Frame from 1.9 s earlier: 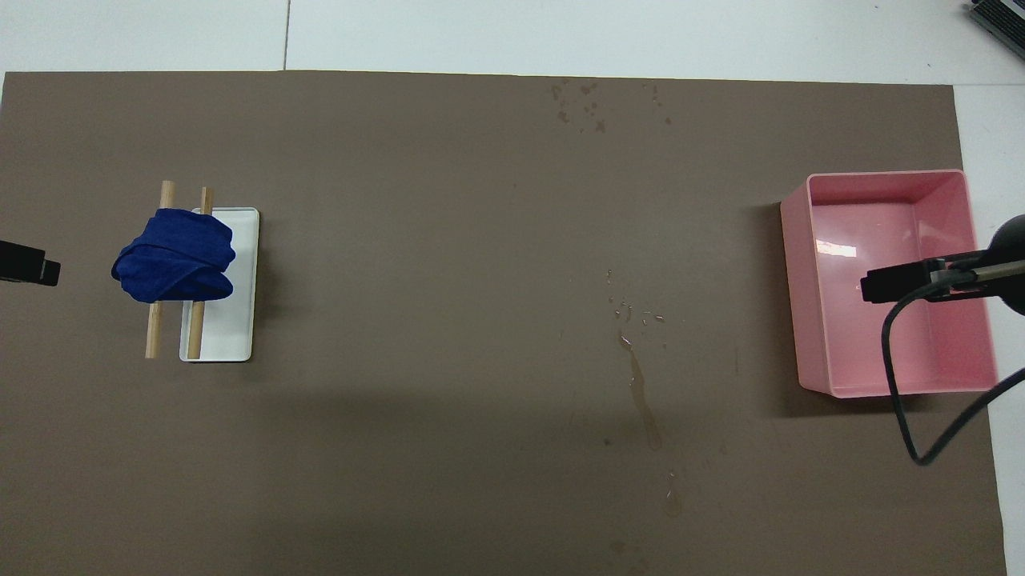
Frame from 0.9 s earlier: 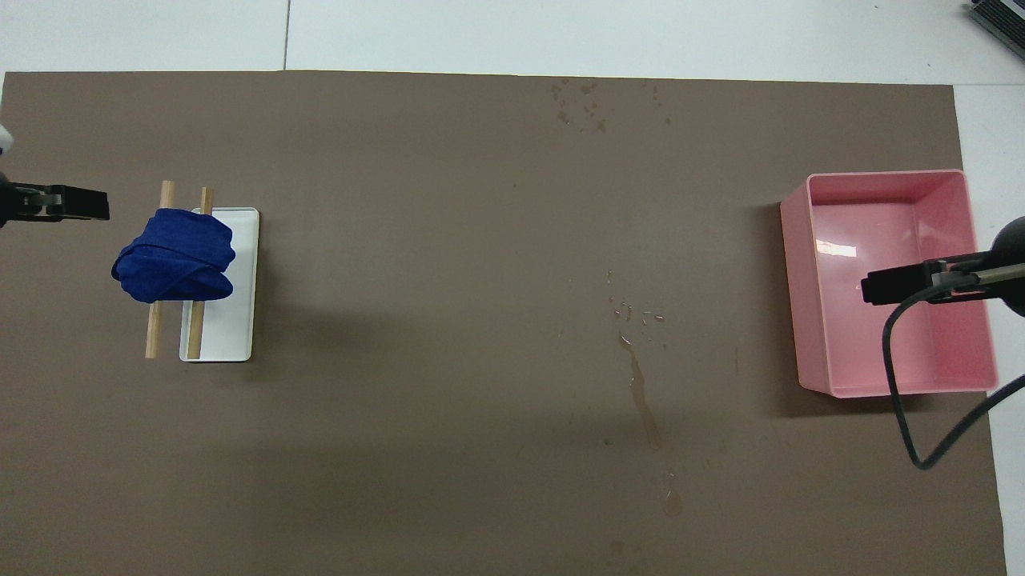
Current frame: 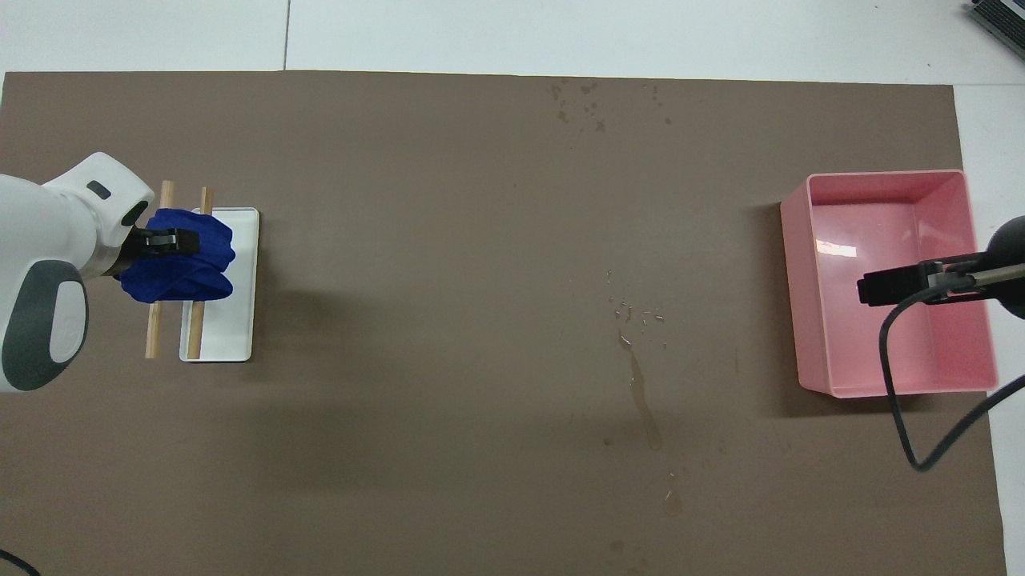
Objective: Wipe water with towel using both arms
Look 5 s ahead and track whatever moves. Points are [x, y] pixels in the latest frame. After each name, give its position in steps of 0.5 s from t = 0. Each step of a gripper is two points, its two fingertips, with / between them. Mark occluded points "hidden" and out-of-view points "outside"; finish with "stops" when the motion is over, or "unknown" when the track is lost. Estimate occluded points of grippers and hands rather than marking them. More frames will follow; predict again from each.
blue towel: [175, 258] [175, 255] [168, 253] [198, 246] [268, 242] [356, 238] [450, 248] [494, 273] [490, 285] [491, 294] [485, 298]
robot's left gripper: [180, 242]/[118, 246] [152, 242]/[140, 243] [141, 234]/[131, 236] [125, 205]/[120, 213] [210, 208]/[209, 221] [296, 213]/[295, 226] [416, 223]/[417, 235] [464, 257]/[463, 270] [454, 285]/[454, 297] [463, 300]/[462, 312] [464, 308]/[463, 320]
robot's right gripper: [959, 281]/[866, 291] [947, 283]/[856, 293] [933, 287]/[844, 297] [893, 287]/[813, 295] [825, 242]/[758, 275] [714, 250]/[674, 330] [588, 273]/[550, 357] [530, 265]/[493, 339] [528, 254]/[491, 327] [529, 246]/[490, 318] [521, 261]/[477, 327]

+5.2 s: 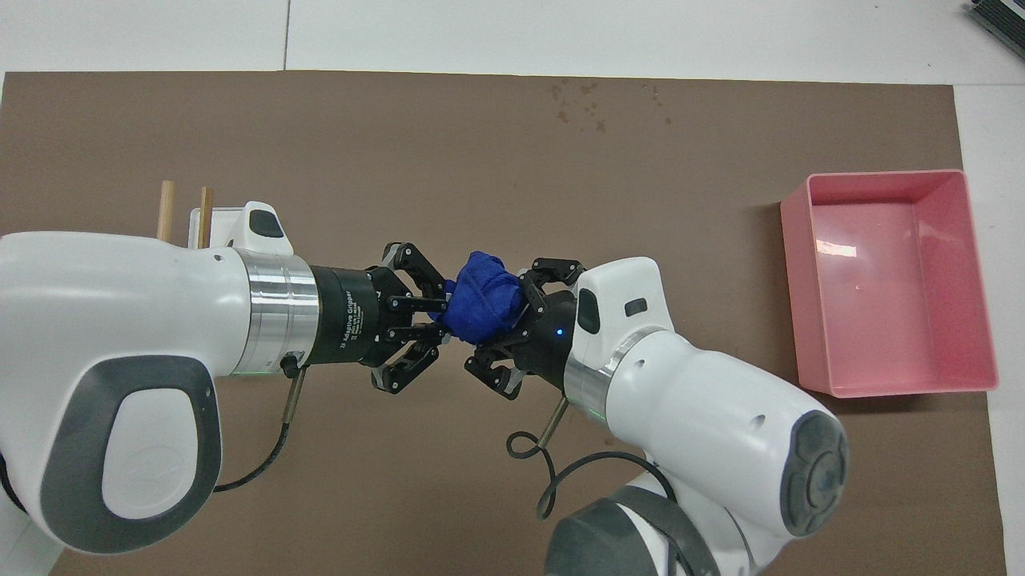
blue towel: [482, 299] [480, 301] [475, 298] [488, 298] [557, 316] [643, 327] [633, 329] [622, 328] [628, 343] [628, 376] [628, 398]
robot's left gripper: [463, 306]/[462, 319] [465, 308]/[464, 320] [440, 282]/[429, 341] [329, 213]/[296, 288] [218, 227]/[146, 260] [130, 268]/[43, 263] [111, 277]/[21, 268] [115, 278]/[25, 268] [115, 285]/[26, 274] [109, 295]/[20, 278] [109, 295]/[20, 278]
robot's right gripper: [502, 277]/[473, 320] [492, 291]/[479, 310] [489, 287]/[479, 301] [498, 289]/[489, 302] [609, 308]/[602, 321] [675, 320]/[667, 330] [642, 322]/[633, 330] [629, 317]/[621, 324] [638, 335]/[630, 340] [630, 375]/[628, 376] [628, 399]/[627, 400]

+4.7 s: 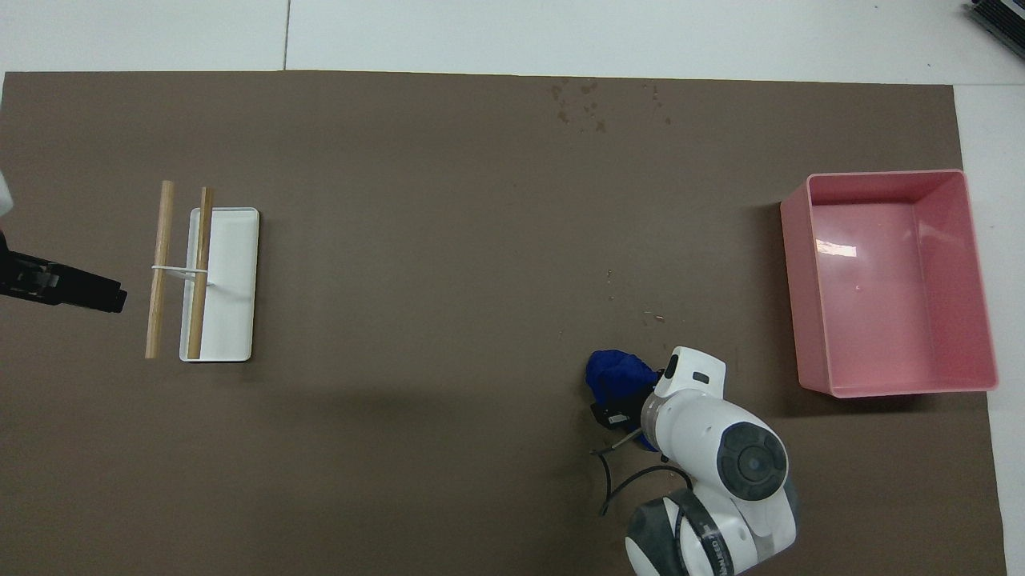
blue towel: [621, 387] [631, 403] [644, 415] [649, 422] [648, 389] [640, 355] [631, 375] [635, 412] [650, 432] [675, 438] [701, 431]
robot's left gripper: [109, 295]/[20, 278] [109, 296]/[21, 278] [132, 298]/[44, 277] stops
robot's right gripper: [624, 387]/[623, 388] [634, 406]/[633, 406] [647, 419]/[646, 420] [652, 425]/[651, 425] [645, 355]/[645, 355] [633, 338]/[632, 338] [629, 380]/[628, 380] [631, 409]/[630, 410] [655, 442]/[654, 443] [676, 451]/[675, 452] [720, 434]/[719, 435]

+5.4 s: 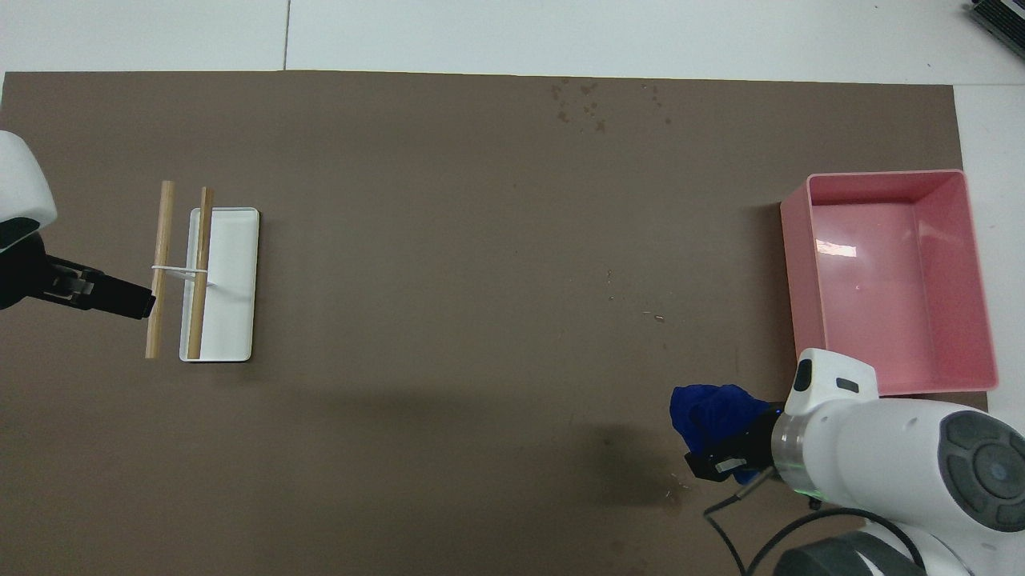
blue towel: [716, 422] [726, 403] [742, 369] [803, 300] [922, 253] [974, 252] [950, 254] [905, 267] [857, 283] stops
robot's right gripper: [719, 433]/[718, 434] [726, 415]/[725, 415] [752, 360]/[750, 361] [808, 291]/[807, 292] [913, 262]/[912, 263] [996, 264]/[995, 265] [947, 264]/[941, 266] [980, 249]/[918, 269] [1002, 244]/[925, 269] [984, 279]/[896, 300] [978, 284]/[886, 303]

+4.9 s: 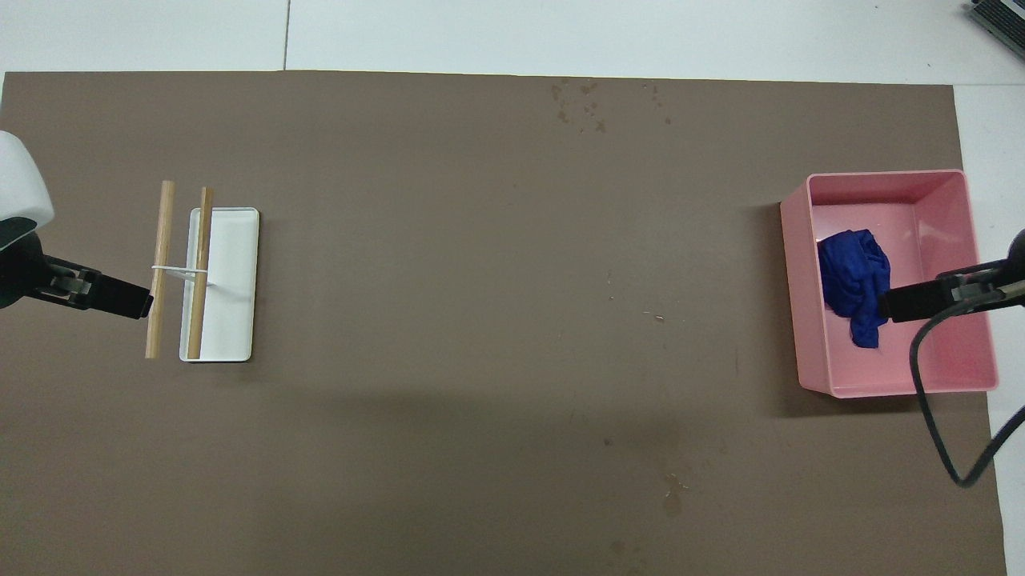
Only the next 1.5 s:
robot's right gripper: [977, 286]/[886, 305] [957, 269]/[868, 290] [948, 265]/[861, 285] [956, 263]/[867, 280]

